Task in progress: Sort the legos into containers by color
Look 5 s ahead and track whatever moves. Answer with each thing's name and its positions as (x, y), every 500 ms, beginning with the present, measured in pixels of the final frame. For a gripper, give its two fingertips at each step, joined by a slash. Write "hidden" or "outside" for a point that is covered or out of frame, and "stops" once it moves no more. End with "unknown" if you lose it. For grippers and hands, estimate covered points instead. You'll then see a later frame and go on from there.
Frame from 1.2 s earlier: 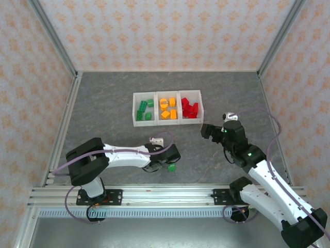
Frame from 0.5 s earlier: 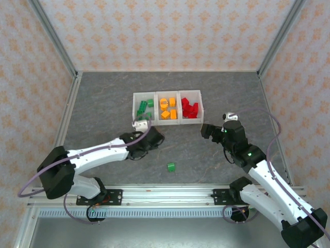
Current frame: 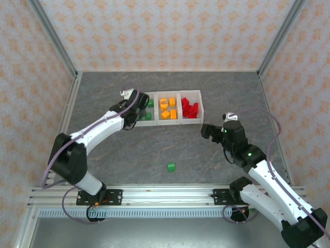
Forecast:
robot's left gripper: (132, 110)/(139, 108) (141, 103)/(149, 102) (133, 106)/(150, 102) (140, 127)/(159, 127) (151, 152)/(169, 154) (162, 171)/(181, 173) (166, 171)/(183, 171) (166, 165)/(177, 165) (168, 161)/(173, 161) (149, 128)/(155, 127) (140, 100)/(145, 100)

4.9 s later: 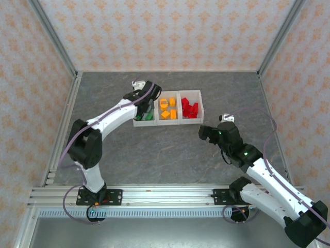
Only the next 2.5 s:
robot's left gripper: (138, 102)/(143, 101) (137, 103)/(149, 102) (111, 103)/(131, 99) (90, 125)/(109, 117) (87, 128)/(106, 120) (89, 127)/(108, 122)
robot's right gripper: (204, 127)/(222, 130) (203, 128)/(221, 130) (206, 125)/(225, 128) (236, 119)/(253, 129) (228, 114)/(245, 120) (228, 113)/(246, 119)

